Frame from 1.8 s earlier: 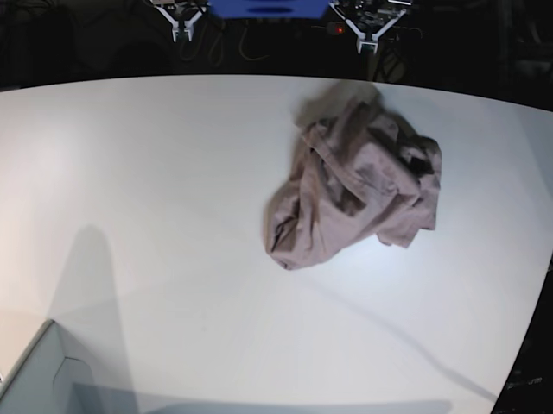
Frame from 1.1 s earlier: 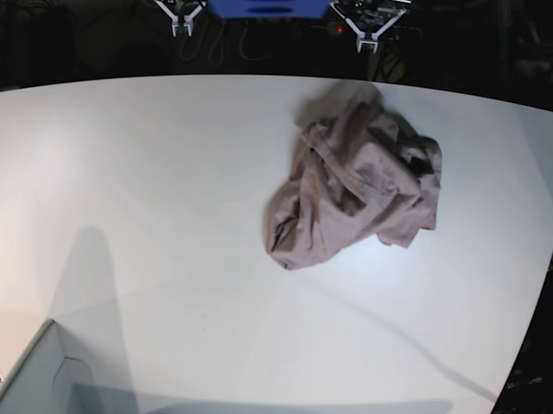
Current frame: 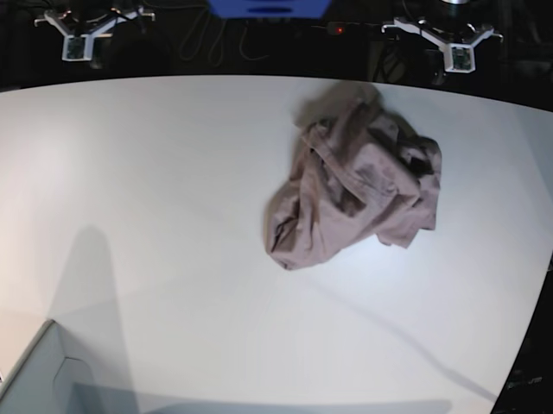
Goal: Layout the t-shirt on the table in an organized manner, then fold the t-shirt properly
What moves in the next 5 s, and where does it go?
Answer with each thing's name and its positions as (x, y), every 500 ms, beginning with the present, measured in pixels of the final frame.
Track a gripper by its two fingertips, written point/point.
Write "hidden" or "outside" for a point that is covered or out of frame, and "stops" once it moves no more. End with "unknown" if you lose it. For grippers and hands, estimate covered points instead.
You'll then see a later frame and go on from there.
mauve t-shirt: (354, 186) (354, 186) (354, 186) (354, 186) (354, 186) (354, 190) (340, 211) (277, 207) (262, 205) stops
robot's left gripper: (435, 77)/(435, 77) (443, 126)/(414, 129) (454, 150)/(428, 159) (443, 188)/(419, 198) (429, 172)/(406, 182) (395, 202)/(394, 202) (299, 358)/(298, 358) (95, 273)/(83, 265) (293, 264)/(241, 257) (454, 140)/(421, 161) (432, 137)/(400, 159)
robot's right gripper: (100, 62)/(99, 62) (91, 128)/(90, 128) (96, 145)/(96, 145) (107, 150)/(85, 148) (106, 155)/(84, 153) (105, 155)/(83, 153) (92, 145)/(70, 142) (58, 143)/(38, 138) (77, 144)/(57, 140) (154, 151)/(131, 152) (171, 131)/(150, 133)

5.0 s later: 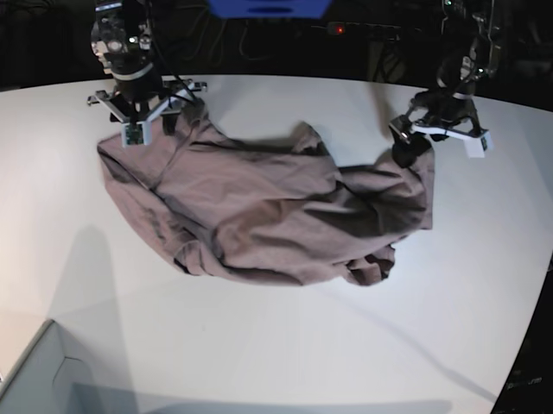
mauve t-shirt: (262, 205) (262, 205) (262, 205) (262, 205) (267, 206) (274, 210) (267, 197) (271, 191) (283, 194) (285, 191) (278, 193)
robot's left gripper: (432, 137)/(400, 159) (403, 152)/(403, 152) (436, 150)/(434, 151) (441, 137)/(421, 154) (428, 168)/(428, 169) (491, 226)/(490, 227) (451, 170)/(450, 171) (489, 184)/(488, 185) (495, 198)/(494, 199) (487, 176)/(487, 177) (488, 172)/(487, 173)
robot's right gripper: (171, 131)/(150, 133) (204, 115)/(183, 119) (205, 114)/(180, 118) (205, 117)/(180, 121) (194, 130)/(182, 132) (110, 188)/(108, 188) (78, 159)/(76, 159) (139, 122)/(138, 122) (108, 149)/(82, 149) (183, 214)/(150, 224) (163, 228)/(160, 228)

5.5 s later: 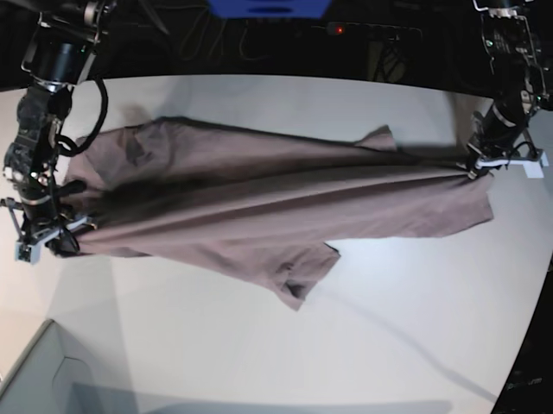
mauve t-shirt: (259, 198) (262, 186) (265, 174) (264, 169) (263, 169) (254, 177) (260, 184) (269, 189) (272, 191) (271, 191) (266, 210)
robot's left gripper: (477, 170)/(477, 171) (465, 135)/(464, 136) (478, 155)/(477, 156) (476, 153)/(475, 154) (475, 144)/(474, 145) (475, 147)/(474, 148) (482, 202)/(481, 203) (496, 208)/(495, 209) (491, 183)/(490, 184) (488, 173)/(488, 174) (490, 214)/(489, 215)
robot's right gripper: (56, 246)/(54, 245) (61, 161)/(59, 161) (57, 221)/(40, 219) (230, 266)/(205, 278) (281, 258)/(260, 269) (254, 267)/(252, 268) (220, 345)/(218, 346) (289, 274)/(266, 289) (229, 286)/(205, 293) (226, 269)/(215, 271) (179, 337)/(178, 337)

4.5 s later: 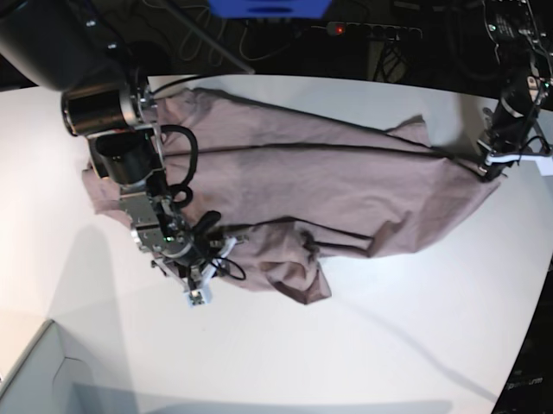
mauve t-shirt: (271, 191) (266, 210) (268, 216) (268, 216) (268, 216) (268, 216) (268, 216) (273, 212) (281, 206) (289, 201) (292, 199)
robot's left gripper: (488, 173)/(488, 174) (490, 214)/(489, 215) (467, 271)/(460, 283) (453, 195)/(438, 211) (428, 136)/(415, 153) (423, 149)/(411, 166) (421, 134)/(410, 150) (421, 145)/(421, 146) (487, 134)/(487, 135) (530, 109)/(530, 110) (530, 110)/(530, 110)
robot's right gripper: (226, 269)/(215, 271) (179, 337)/(178, 337) (179, 335)/(152, 334) (134, 279)/(105, 279) (120, 230)/(90, 233) (101, 183)/(69, 183) (109, 164)/(77, 164) (117, 148)/(85, 149) (146, 133)/(115, 134) (144, 126)/(114, 128) (150, 106)/(119, 107)

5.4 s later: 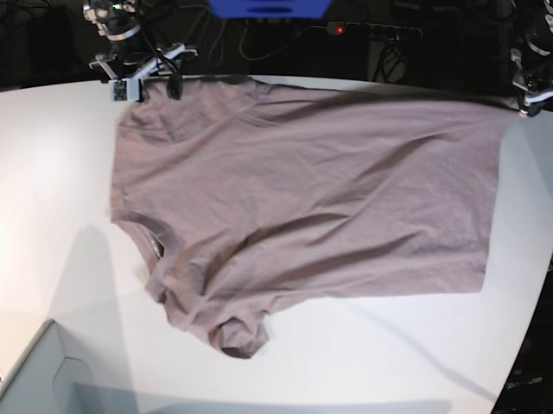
mauve t-shirt: (292, 199) (287, 196) (280, 190) (273, 185) (289, 223) (285, 269) (275, 316) (271, 346) (284, 311) (292, 293) (277, 277)
robot's left gripper: (530, 111)/(530, 111) (531, 111)/(530, 111) (536, 121)/(536, 121) outside outside outside outside outside outside (501, 401)/(501, 401) (484, 352)/(471, 376)
robot's right gripper: (177, 95)/(145, 97) (157, 96)/(155, 96) (134, 85)/(132, 85) (75, 98)/(73, 98) (86, 219)/(84, 219) (61, 375)/(58, 374) outside outside outside outside outside/(102, 409)

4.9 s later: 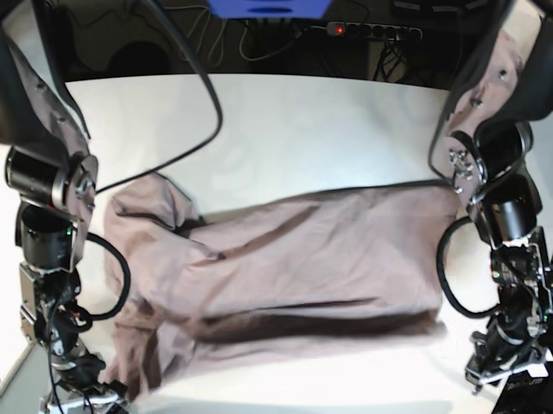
mauve t-shirt: (276, 277) (278, 279) (278, 279) (278, 279) (279, 278) (281, 276) (278, 269) (273, 249) (277, 224) (279, 217) (279, 217)
robot's left gripper: (487, 361)/(477, 380) (483, 261)/(466, 285) (476, 188)/(459, 209) (464, 195)/(448, 216) (450, 202)/(449, 204) (452, 197)/(452, 198) (467, 204)/(466, 204) (483, 204)/(482, 205) (491, 172)/(491, 173) stops
robot's right gripper: outside/(104, 411) (116, 363)/(90, 349) (121, 258)/(90, 253) (126, 201)/(97, 195) (133, 208)/(107, 200) (170, 207)/(141, 204) (147, 183)/(146, 183) (100, 181)/(99, 182) (121, 140)/(112, 143) (156, 90)/(132, 100) (139, 97)/(115, 103)

